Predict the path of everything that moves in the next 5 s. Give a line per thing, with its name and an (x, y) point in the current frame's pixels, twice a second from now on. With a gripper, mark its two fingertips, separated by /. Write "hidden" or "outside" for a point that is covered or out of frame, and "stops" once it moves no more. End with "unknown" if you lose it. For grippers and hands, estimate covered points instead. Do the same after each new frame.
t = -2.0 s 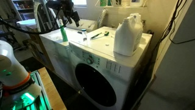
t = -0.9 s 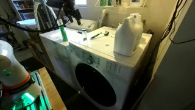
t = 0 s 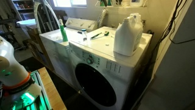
clear plastic measuring cap: (134, 16) (134, 16) (134, 16) (134, 16) (134, 16) (134, 17) (134, 17) (134, 17) (135, 15) (137, 6) hidden
gripper: (121, 1)/(107, 6) outside/(113, 5) (137, 2)/(122, 7) (140, 10)/(127, 12) (139, 13)/(127, 14) (140, 15)/(128, 17) (139, 17)/(130, 19) (138, 17)/(130, 19) (139, 16)/(130, 18) (142, 6)/(132, 10) outside

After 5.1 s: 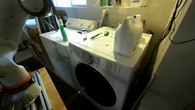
clear plastic measuring cap: hidden (122, 11) (121, 16) (120, 19) (121, 17) (119, 17) (112, 22) (107, 27) (106, 31) (105, 35) (104, 36)
gripper: outside (126, 10)/(119, 11) (122, 21)/(115, 22) (124, 18)/(117, 20) (126, 14)/(119, 16) (122, 16)/(115, 18) (111, 23)/(106, 24) (110, 26)/(106, 26) (109, 31)/(105, 31) (108, 36)/(104, 35) (108, 33)/(102, 32)

